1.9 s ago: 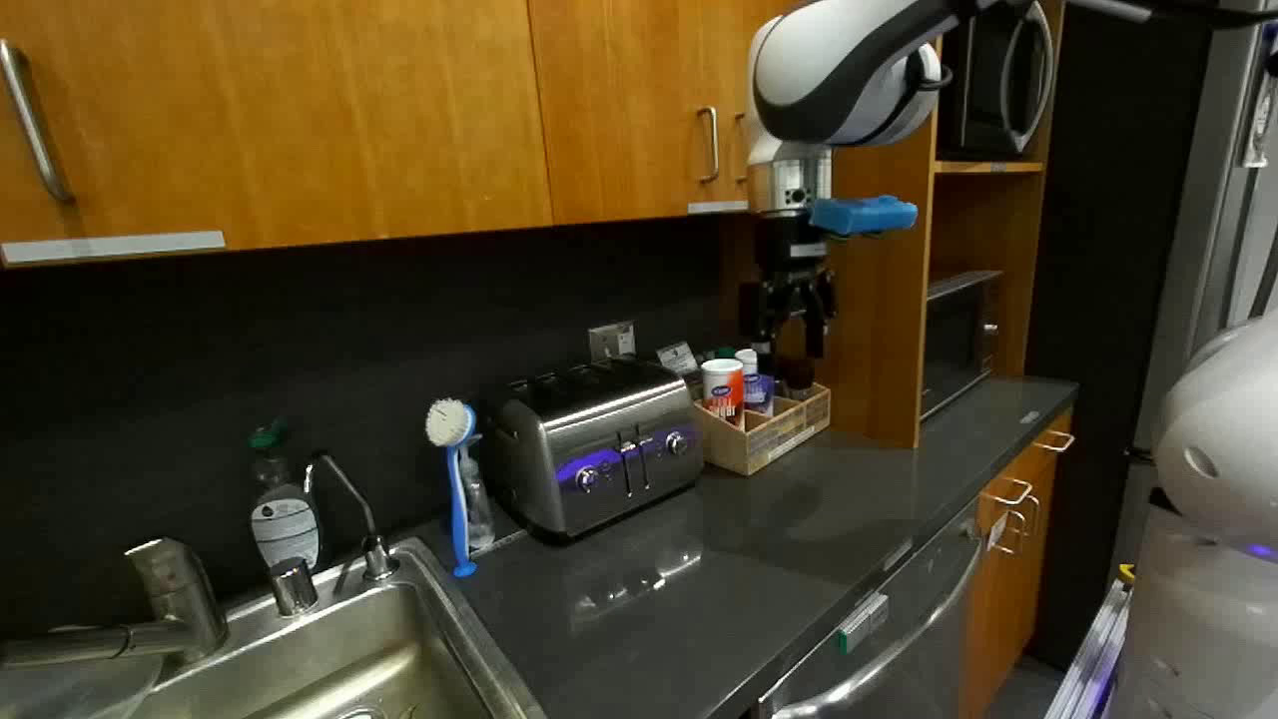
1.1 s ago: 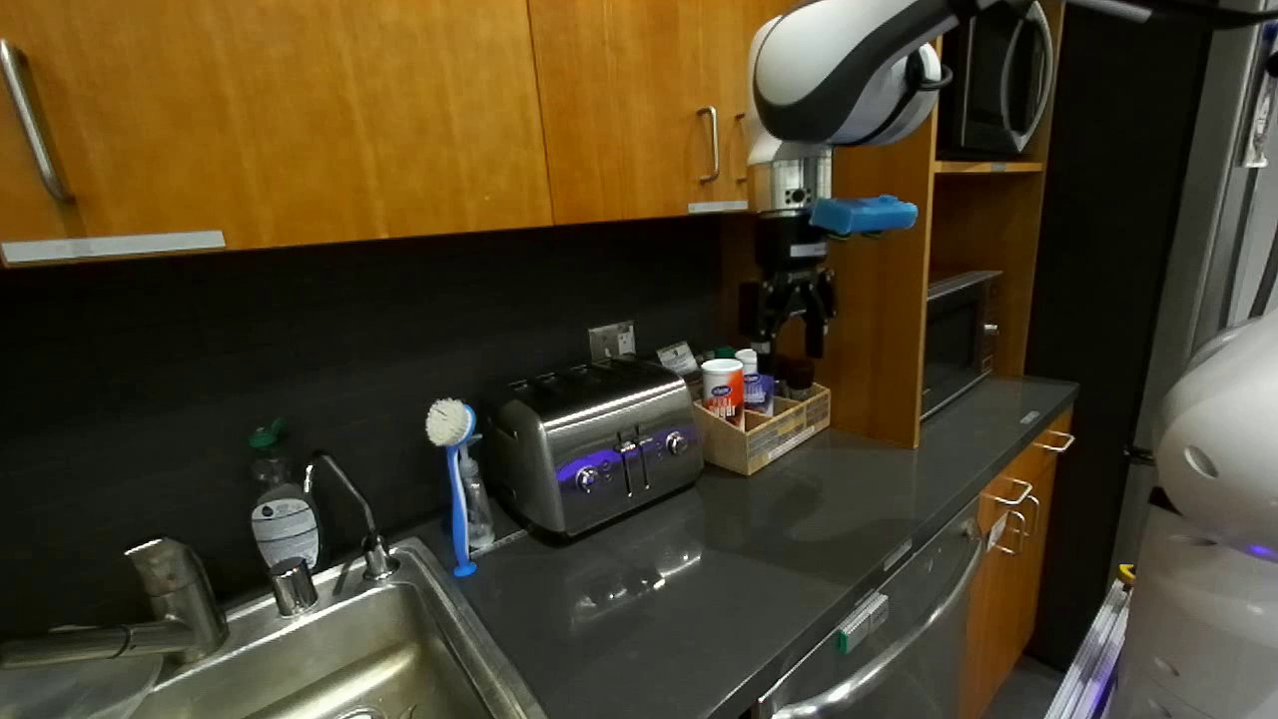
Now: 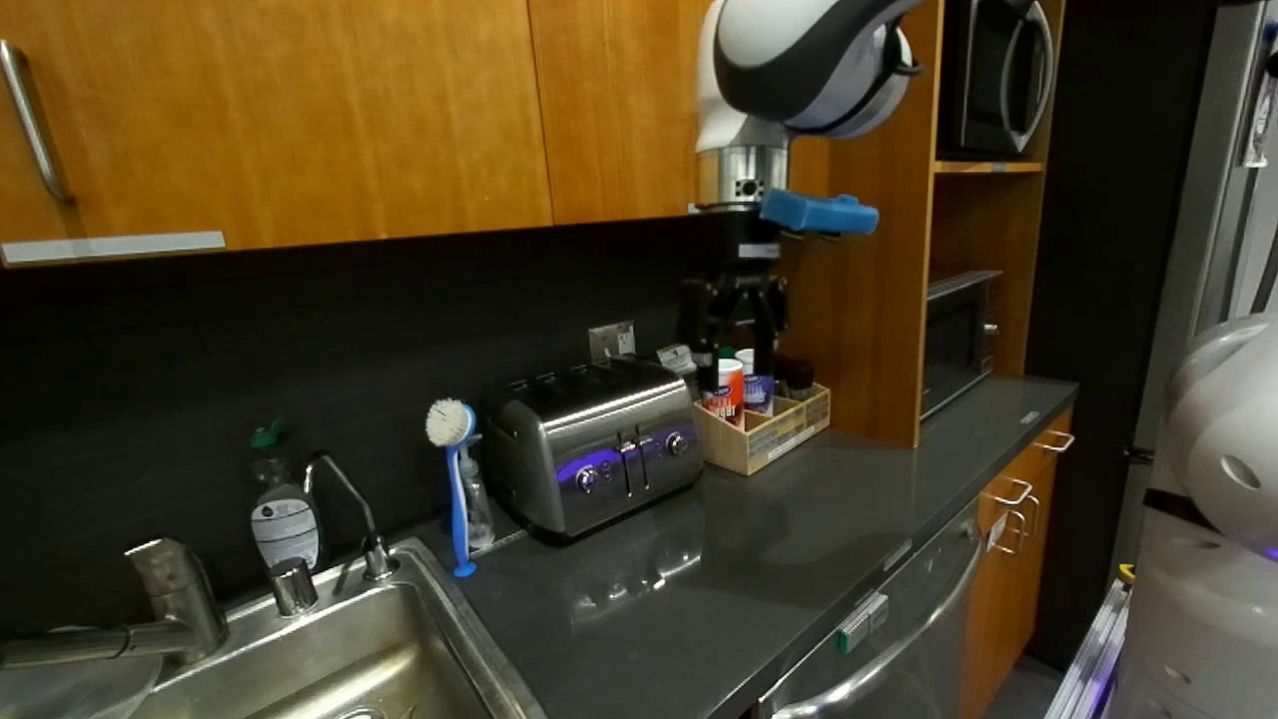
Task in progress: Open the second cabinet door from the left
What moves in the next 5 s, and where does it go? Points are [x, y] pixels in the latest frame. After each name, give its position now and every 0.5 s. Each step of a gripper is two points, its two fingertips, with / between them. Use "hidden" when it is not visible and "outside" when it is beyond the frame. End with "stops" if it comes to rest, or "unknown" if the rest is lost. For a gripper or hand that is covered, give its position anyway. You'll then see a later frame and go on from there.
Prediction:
black two-finger gripper: [707, 387]/[763, 373] [599, 460]/[672, 423] [455, 487]/[558, 441] [297, 413]/[440, 392] [174, 327]/[364, 321] [52, 201]/[274, 230] [0, 110]/[172, 164] [0, 80]/[130, 136] outside outside outside

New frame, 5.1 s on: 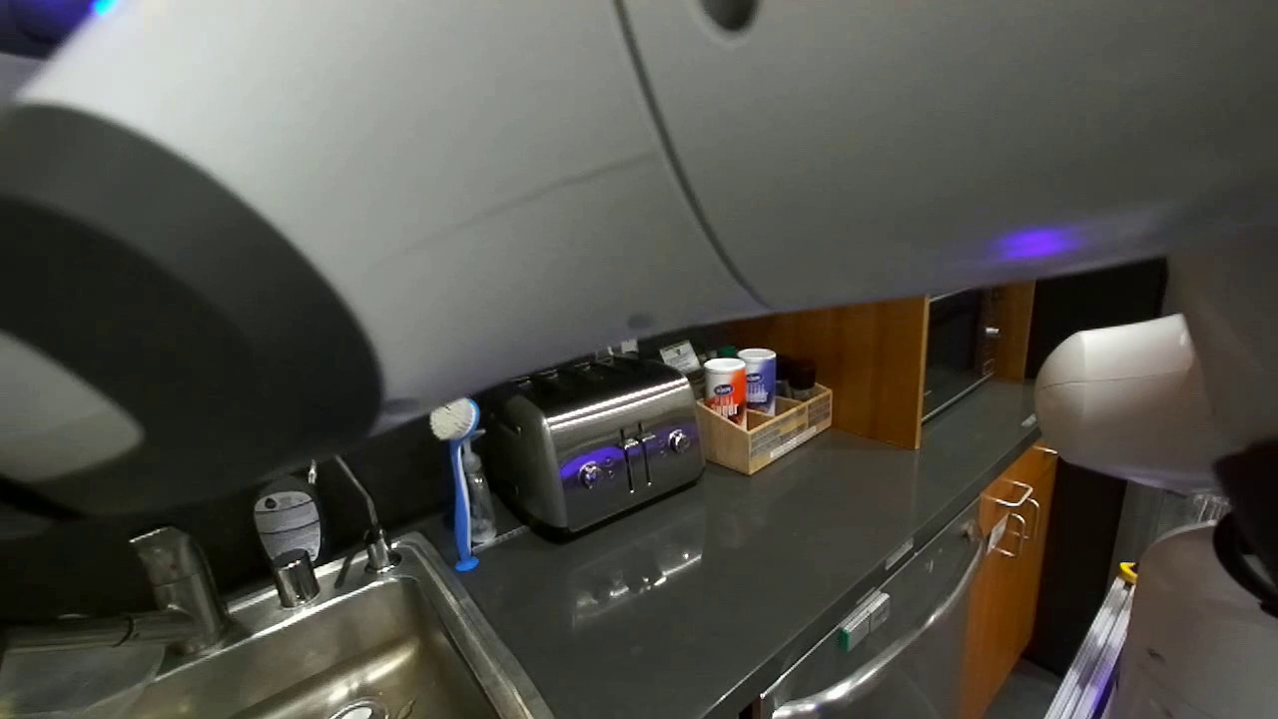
black two-finger gripper: outside outside outside [0, 108]/[120, 116] [0, 108]/[120, 116] [0, 108]/[120, 116] [0, 108]/[120, 116] [0, 108]/[118, 115] [3, 107]/[102, 111] [13, 105]/[76, 107] [25, 104]/[59, 104]

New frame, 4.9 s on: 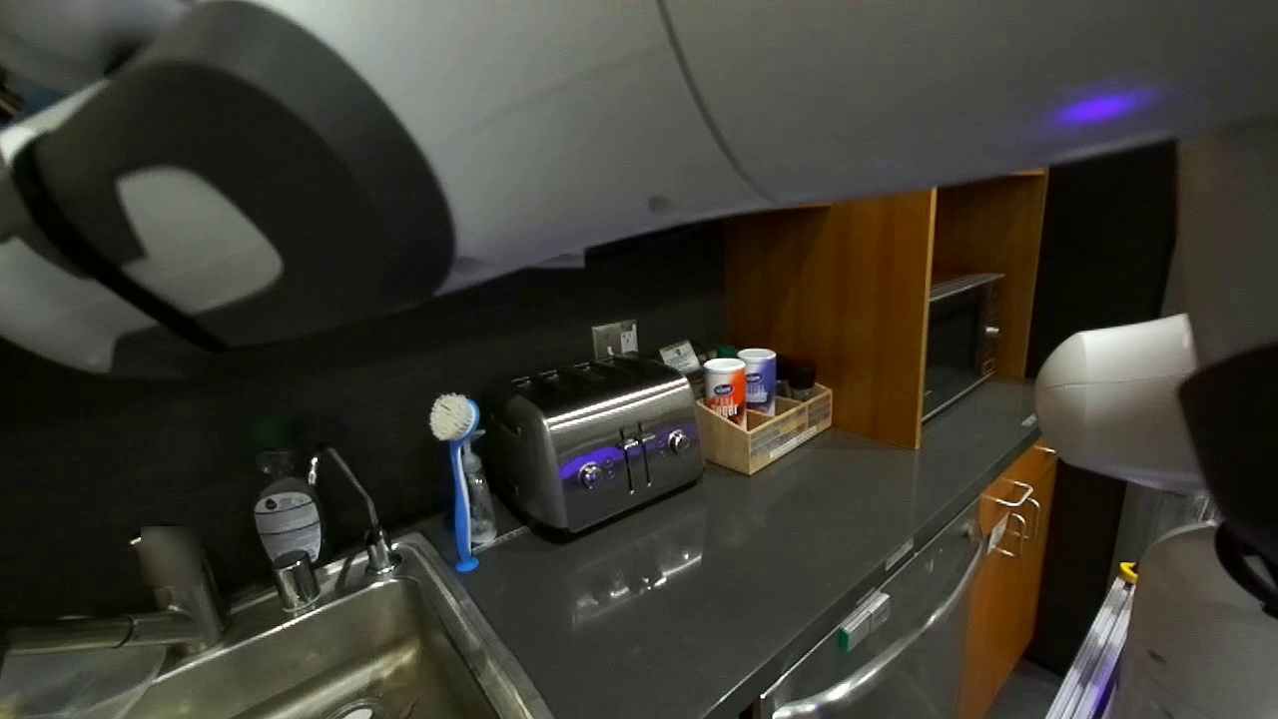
wooden cabinet door with metal handle: hidden hidden hidden hidden [276, 118] [279, 116] [281, 116] [282, 116] [285, 116] [312, 115] [397, 111]
black two-finger gripper: [24, 104]/[60, 104] [28, 104]/[56, 104] [34, 104]/[61, 104] [37, 104]/[65, 104] [39, 104]/[67, 104] [46, 104]/[73, 104] [51, 99]/[78, 98] [51, 95]/[80, 93] [74, 86]/[102, 86] [151, 68]/[177, 77] [329, 49]/[348, 70]

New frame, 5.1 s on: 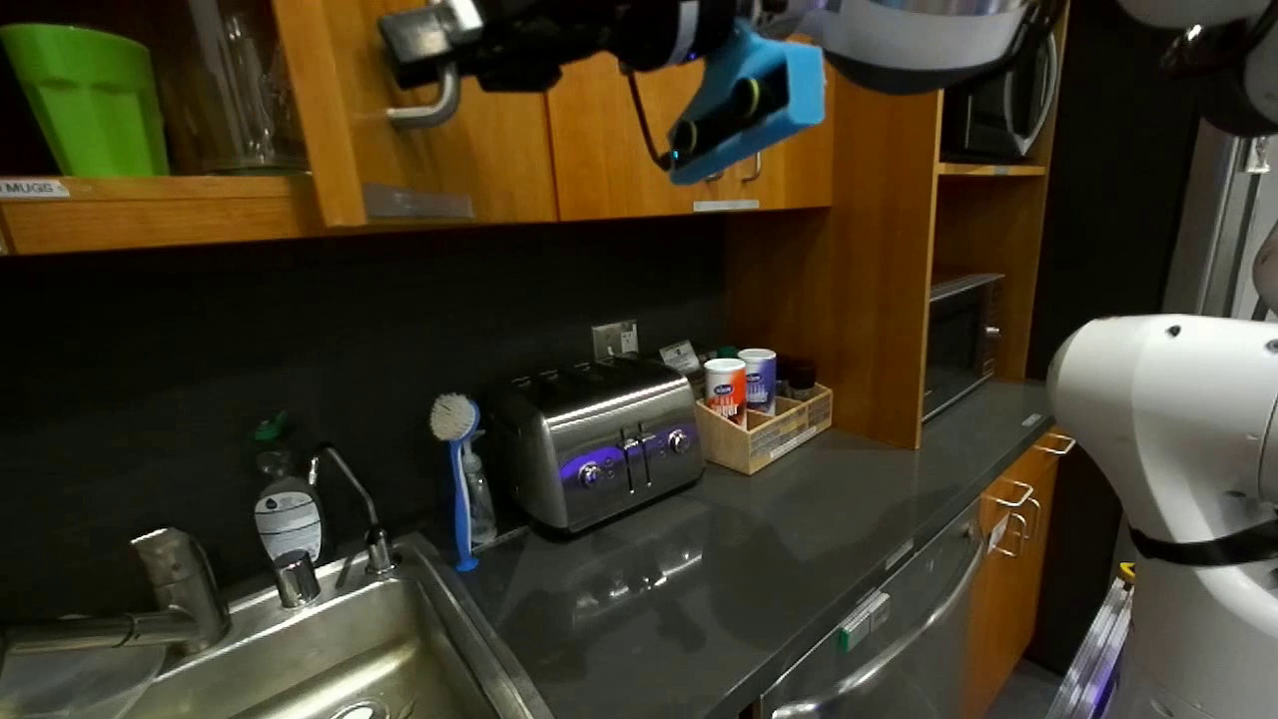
wooden cabinet door with metal handle: [425, 110] [583, 110] [667, 107] [711, 106] [674, 108] [620, 111] [572, 113] [565, 114] [578, 114] [593, 113] [606, 112]
black two-finger gripper: [387, 44]/[403, 68] [661, 59]/[671, 77] [819, 57]/[816, 74] [906, 66]/[898, 81] [850, 123]/[929, 95] [811, 152]/[943, 100] [811, 152]/[943, 100] [811, 152]/[943, 100] [806, 153]/[943, 98] [788, 160]/[934, 104] [774, 169]/[924, 116]

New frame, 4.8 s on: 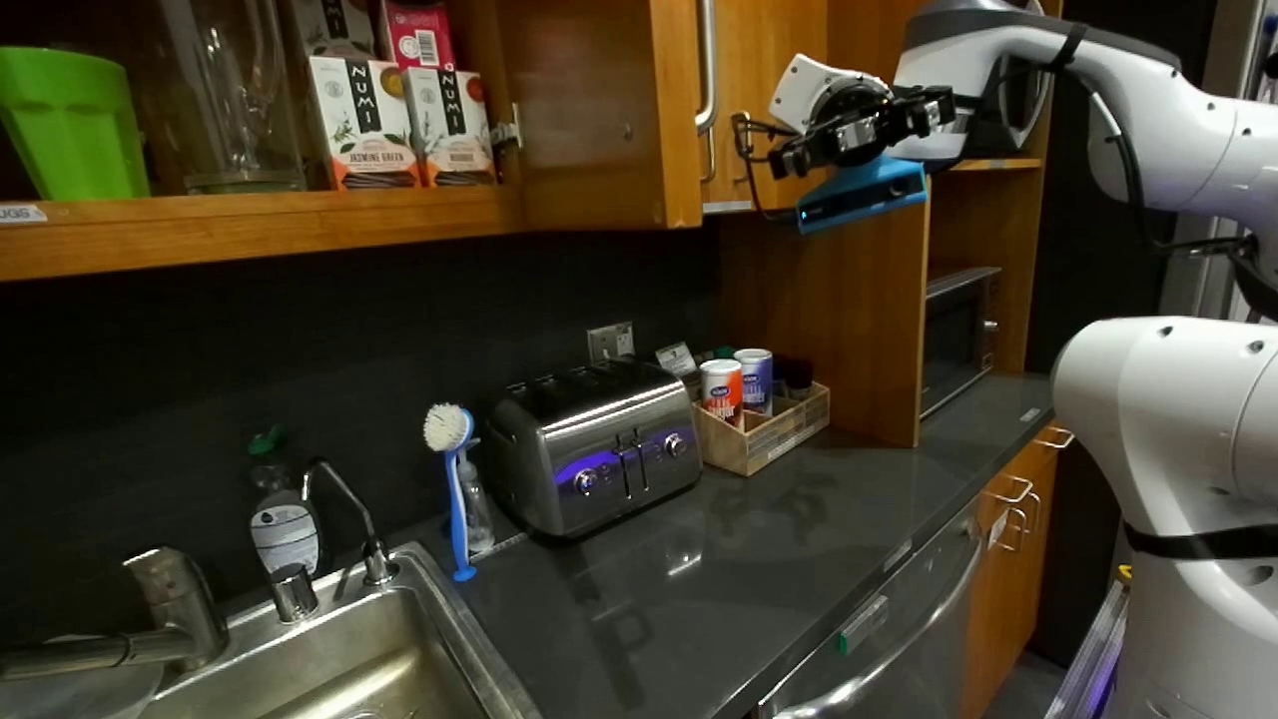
black two-finger gripper: [775, 166]/[927, 110] [770, 176]/[908, 130] [758, 197]/[847, 169] [751, 209]/[807, 193] [752, 211]/[791, 201] [751, 213]/[783, 206] [748, 222]/[787, 203] [745, 237]/[796, 202] [744, 257]/[818, 226] [749, 279]/[821, 258] [754, 296]/[815, 285]

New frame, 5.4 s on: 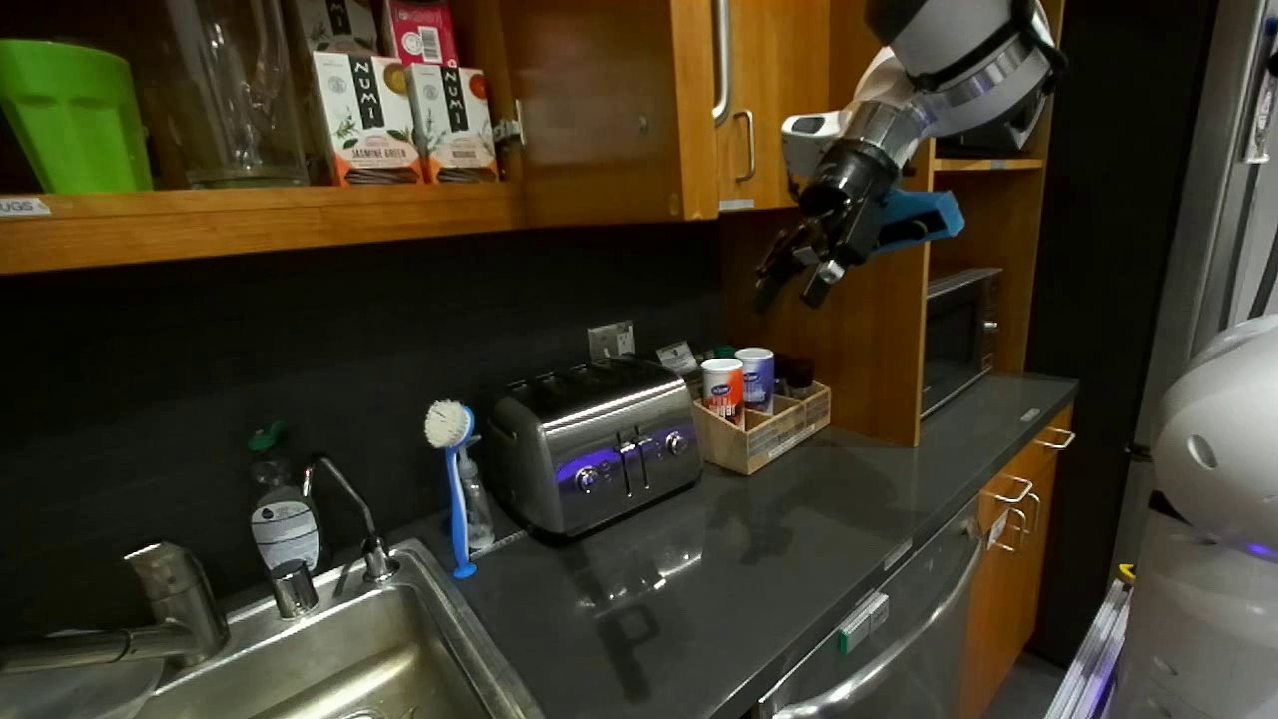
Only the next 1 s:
black two-finger gripper: [759, 308]/[811, 304] [772, 324]/[819, 322] [783, 332]/[823, 332]

